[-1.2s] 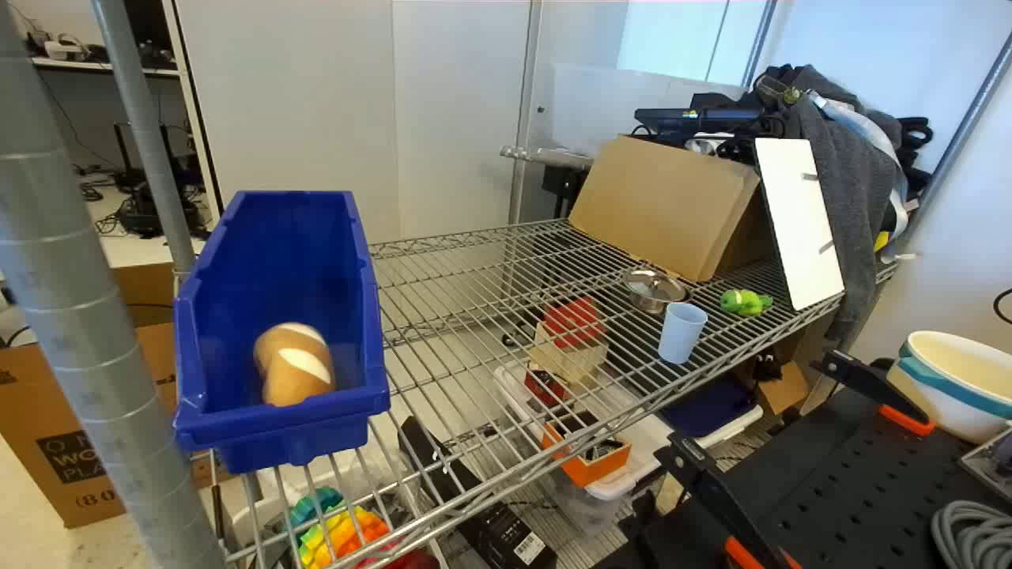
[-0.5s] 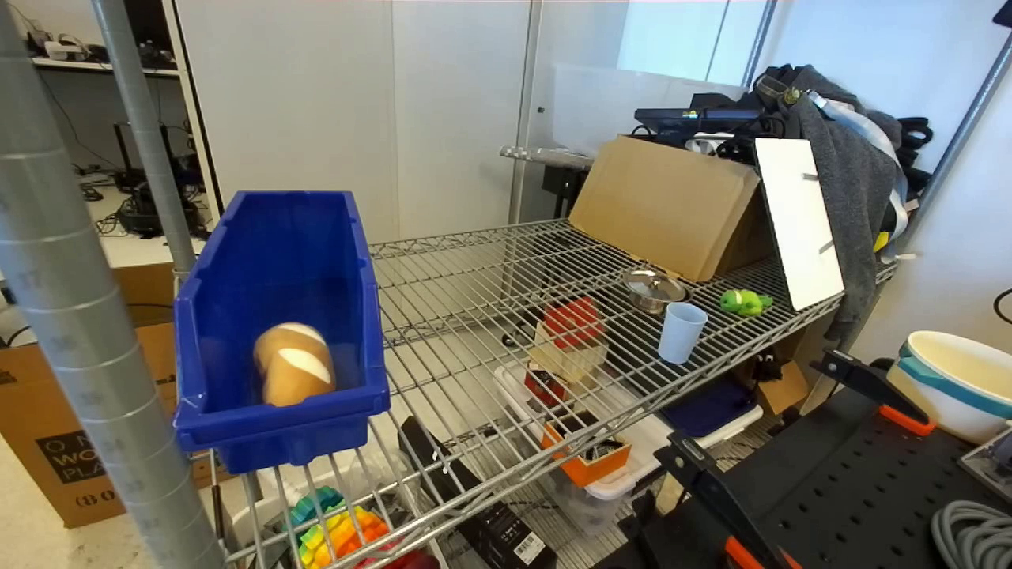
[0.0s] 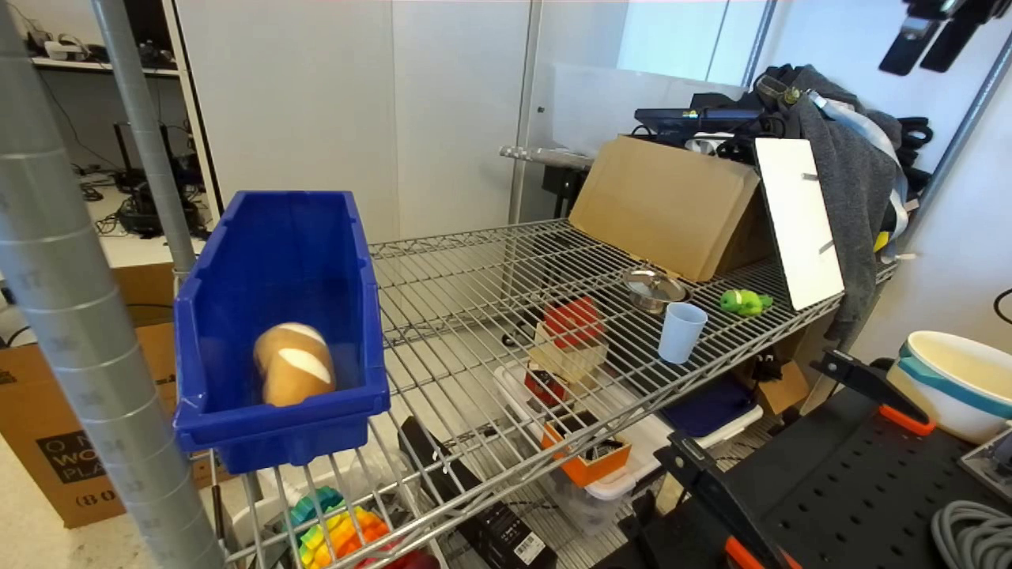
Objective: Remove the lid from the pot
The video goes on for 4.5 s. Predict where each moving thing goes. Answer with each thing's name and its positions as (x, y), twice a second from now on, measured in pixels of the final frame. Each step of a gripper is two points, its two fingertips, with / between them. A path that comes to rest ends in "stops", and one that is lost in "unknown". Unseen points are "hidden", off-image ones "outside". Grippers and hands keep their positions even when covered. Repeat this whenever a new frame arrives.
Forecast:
silver pot lid: (655, 284) (655, 284) (655, 284) (655, 284) (655, 284) (655, 284) (655, 284) (633, 299) (608, 317) (584, 334)
robot gripper: (890, 73)/(931, 68) (766, 151)/(817, 151) (718, 193)/(770, 192) (675, 232)/(728, 231) (644, 264)/(693, 262) (644, 274)/(677, 273) (644, 285)/(662, 285) (622, 301)/(638, 301) (597, 318)/(613, 318) (573, 336)/(588, 336)

